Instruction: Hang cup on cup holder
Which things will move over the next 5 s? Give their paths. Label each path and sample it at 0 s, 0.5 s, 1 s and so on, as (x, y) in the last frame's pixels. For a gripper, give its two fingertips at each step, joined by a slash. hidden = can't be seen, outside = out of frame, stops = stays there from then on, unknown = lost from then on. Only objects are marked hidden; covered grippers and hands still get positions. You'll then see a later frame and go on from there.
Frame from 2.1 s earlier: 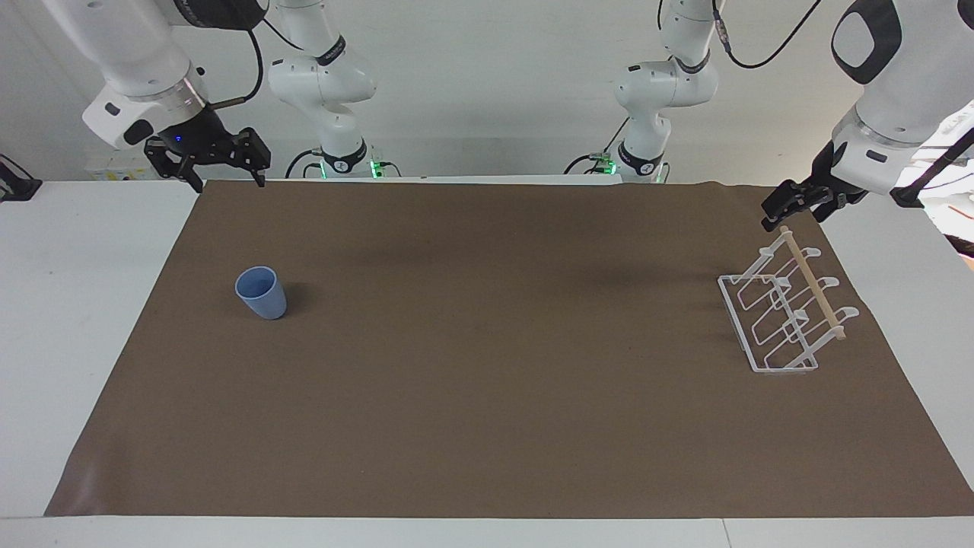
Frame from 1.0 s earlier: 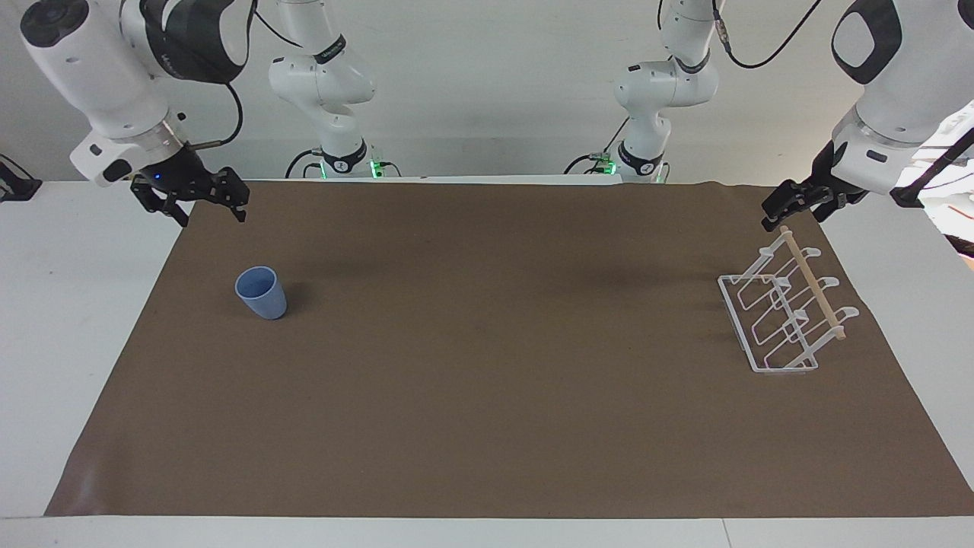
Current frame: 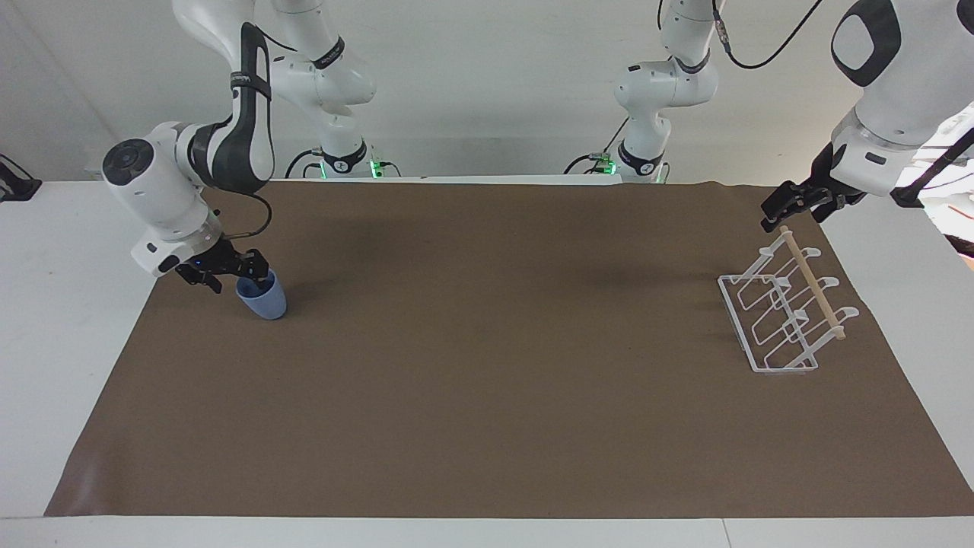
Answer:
blue plastic cup: (262, 292) (262, 292) (272, 285) (383, 247) (501, 216) (575, 198) (580, 195) stops
robot's left gripper: (767, 231)/(815, 222) (767, 231)/(815, 222) (767, 231)/(814, 221) (751, 229)/(787, 209) (668, 220)/(685, 186) (635, 201)/(633, 161) (590, 200)/(589, 161) (573, 217)/(570, 178) (558, 218)/(556, 180) (554, 218)/(553, 185) (556, 221)/(556, 188)
robot's right gripper: (221, 289)/(262, 285) (235, 293)/(257, 289) (255, 290)/(257, 290) (366, 258)/(368, 257) (510, 217)/(511, 216) (558, 206)/(560, 205) (566, 202)/(567, 201) (566, 202)/(567, 201) (566, 202)/(567, 201) (565, 203)/(566, 202) (550, 207)/(561, 195)

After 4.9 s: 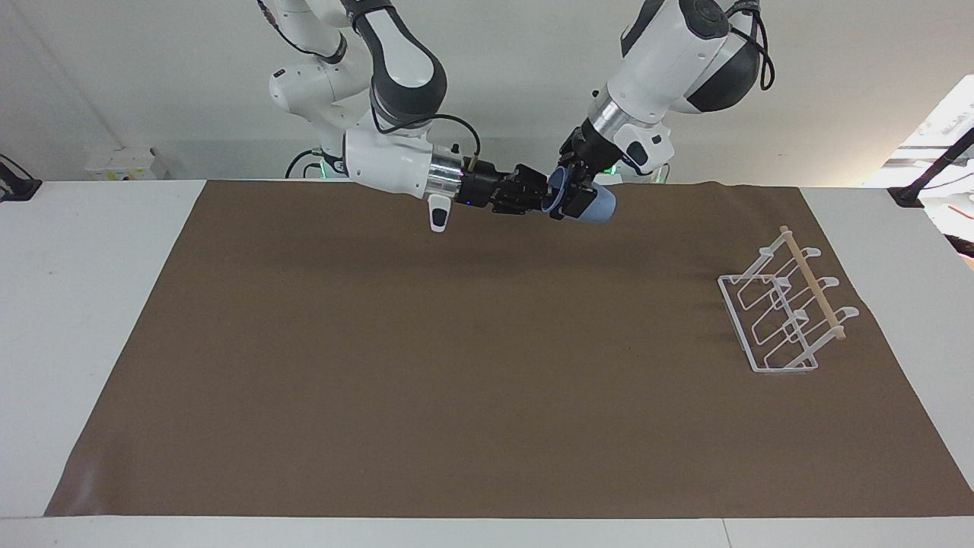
blue plastic cup: (581, 196) (643, 224) (732, 259) (801, 287) (812, 296) (810, 297) (797, 310) (783, 322) stops
robot's left gripper: (554, 219)/(553, 187) (611, 249)/(607, 217) (721, 294)/(716, 256) (799, 322)/(784, 284) (811, 329)/(794, 292) (812, 328)/(795, 291) (811, 331)/(796, 295) (813, 338)/(794, 295) (797, 299)/(793, 251) (783, 263)/(809, 220) (777, 233)/(821, 207)
robot's right gripper: (555, 206)/(565, 197) (456, 213)/(481, 189) (280, 216)/(323, 205) (198, 189)/(255, 187) (188, 195)/(245, 195) stops

